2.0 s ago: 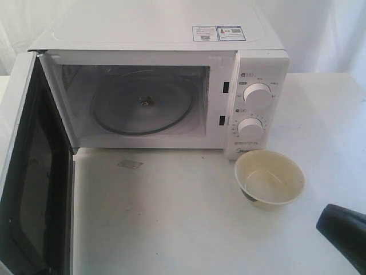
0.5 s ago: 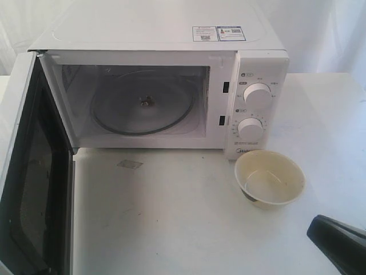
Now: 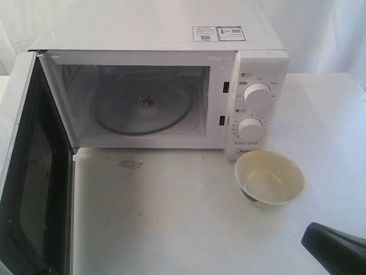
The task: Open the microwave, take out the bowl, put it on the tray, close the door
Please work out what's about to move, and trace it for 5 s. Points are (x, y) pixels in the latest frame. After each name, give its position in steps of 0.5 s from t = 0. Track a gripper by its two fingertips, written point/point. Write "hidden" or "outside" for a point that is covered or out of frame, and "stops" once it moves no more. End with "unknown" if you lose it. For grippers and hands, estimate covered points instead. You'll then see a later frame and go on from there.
white microwave door: (34, 163) (45, 164) (86, 159) (123, 142) (138, 123) (138, 113) stops
robot's left gripper: outside outside (49, 98)/(51, 99) (92, 68)/(94, 70) (110, 53)/(112, 54) (117, 35)/(119, 36) outside outside outside outside outside
robot's right gripper: (362, 214)/(362, 214) (362, 214)/(362, 214) outside outside outside outside outside (342, 70)/(342, 70) outside (183, 77)/(183, 77) (219, 70)/(219, 70)

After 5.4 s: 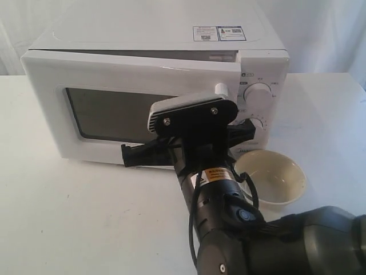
robot's right gripper: (219, 75)/(219, 75) (221, 62)/(221, 62) (231, 52)/(231, 52) (222, 55)/(222, 55) (239, 37)/(239, 37) (314, 95)/(314, 95) (336, 128)/(336, 128) stops

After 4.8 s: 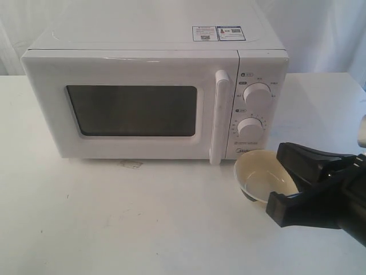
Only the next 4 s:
robot's right gripper: (336, 129)/(336, 129) (336, 129)/(336, 129) (364, 126)/(364, 126) outside outside outside outside stops

